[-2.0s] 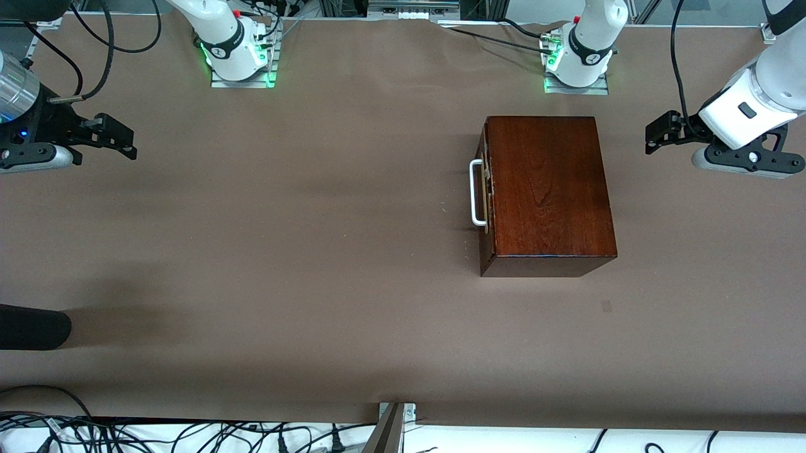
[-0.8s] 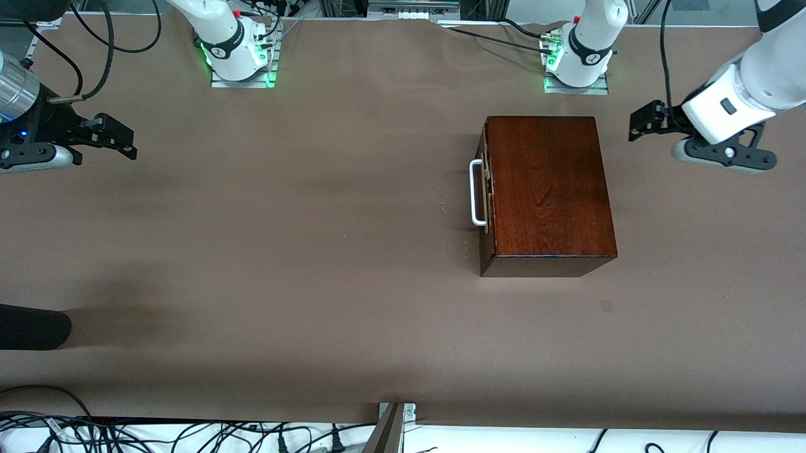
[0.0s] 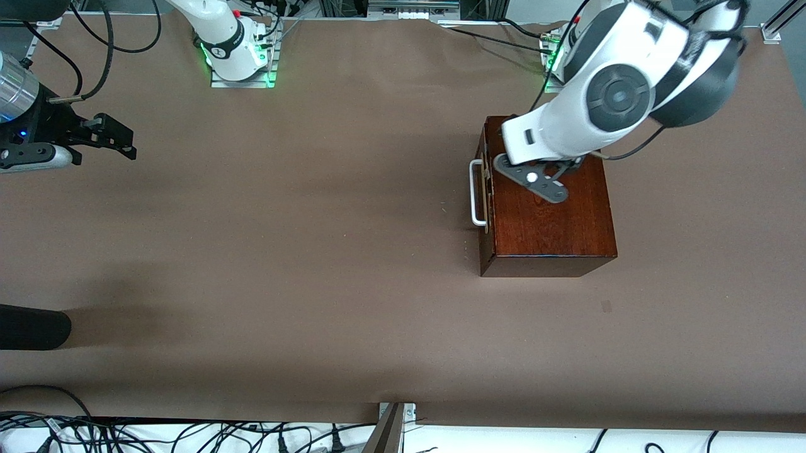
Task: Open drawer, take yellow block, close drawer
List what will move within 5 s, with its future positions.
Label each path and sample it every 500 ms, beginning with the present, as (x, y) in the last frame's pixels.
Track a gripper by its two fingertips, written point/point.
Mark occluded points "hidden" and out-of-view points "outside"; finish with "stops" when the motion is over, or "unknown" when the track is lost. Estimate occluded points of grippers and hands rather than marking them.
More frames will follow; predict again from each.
wooden drawer with white handle: (539, 194) (539, 194) (539, 194) (539, 194) (539, 194) (539, 194) (539, 194) (535, 194) (527, 194) (519, 194) (506, 194)
yellow block: hidden hidden hidden hidden hidden hidden hidden hidden (489, 179) (483, 179) (471, 179)
robot's left gripper: (512, 139)/(550, 162) (452, 167)/(489, 182) (432, 176)/(470, 179) (446, 193)/(482, 192) (447, 199)/(482, 196) (442, 196)/(477, 193) (446, 197)/(479, 194) (440, 195)/(472, 190) (428, 196)/(461, 192) (420, 197)/(453, 193) (407, 194)/(440, 191)

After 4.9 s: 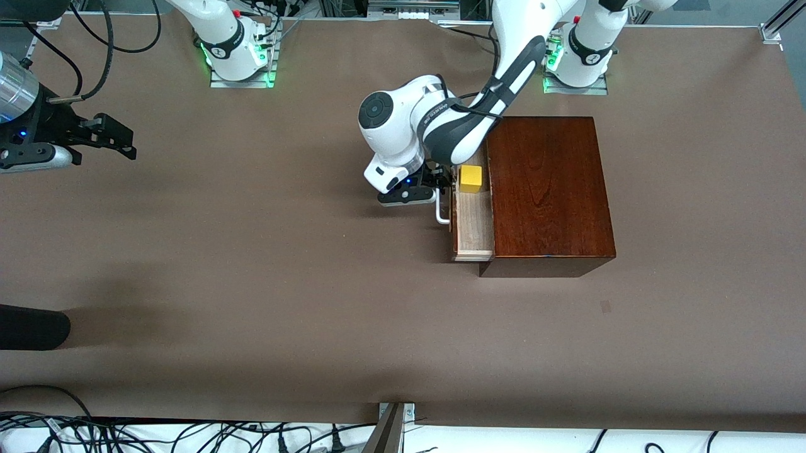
robot's left gripper: (408, 193)/(441, 191) (408, 194)/(441, 190) (410, 192)/(442, 190) (401, 185)/(434, 183) (397, 173)/(431, 171) (464, 174)/(510, 170) (598, 166)/(651, 169) (656, 179)/(708, 186) (665, 161)/(717, 166) stops
robot's right gripper: (82, 160)/(132, 155) (82, 160)/(132, 155) (82, 160)/(132, 155) (82, 160)/(132, 155) (82, 160)/(132, 155) (82, 160)/(133, 155) (113, 167)/(161, 160) (235, 160)/(277, 139) (359, 150)/(387, 120) (437, 163)/(450, 131) (457, 182)/(461, 151)

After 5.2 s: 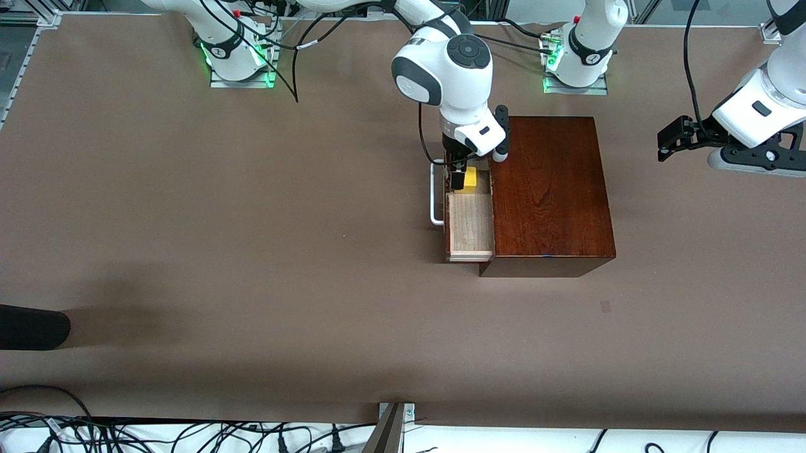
yellow block: (465, 179) (465, 179) (465, 181) (463, 181) (459, 172) (435, 150) (335, 194) (241, 229) (178, 224) (173, 230) (192, 233)
robot's left gripper: (661, 156)/(713, 162) (660, 156)/(711, 162) (659, 156)/(711, 162) (659, 156)/(711, 162) (659, 155)/(710, 161) (659, 155)/(710, 161) (641, 141)/(692, 151) (560, 129)/(594, 160) (447, 115)/(460, 154) (403, 148)/(399, 183) (417, 167)/(409, 200)
robot's right gripper: (456, 188)/(458, 158) (466, 188)/(466, 158) (467, 196)/(467, 167) (465, 193)/(465, 176) (463, 185)/(463, 167) (442, 157)/(447, 136) (344, 204)/(362, 180) (221, 245)/(245, 225) (164, 229)/(188, 214) (159, 230)/(183, 223) (182, 235)/(203, 230)

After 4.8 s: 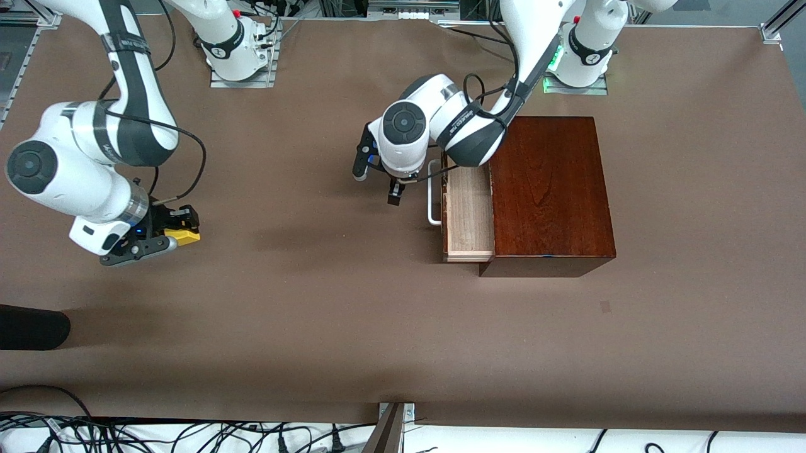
wooden drawer with white handle: (497, 194) (505, 194) (520, 194) (531, 194) (537, 194) stops
yellow block: (181, 234) (205, 231) (224, 229) (233, 224) stops
robot's left gripper: (406, 164)/(397, 196) (431, 168)/(425, 201) (448, 168)/(442, 202) (458, 168)/(456, 203) (463, 170)/(461, 205) (466, 171)/(464, 206) (460, 164)/(466, 199) (476, 135)/(503, 167) (600, 154)/(646, 178) (658, 172)/(710, 183) (670, 157)/(721, 158)
robot's right gripper: (172, 236)/(195, 230) (196, 233)/(216, 231) (216, 232)/(235, 231) (225, 227)/(243, 226) (215, 229)/(245, 227) (166, 213)/(206, 208) (124, 179)/(170, 173) (97, 146)/(146, 141) (99, 153)/(148, 149) (99, 159)/(148, 155) (99, 159)/(148, 155)

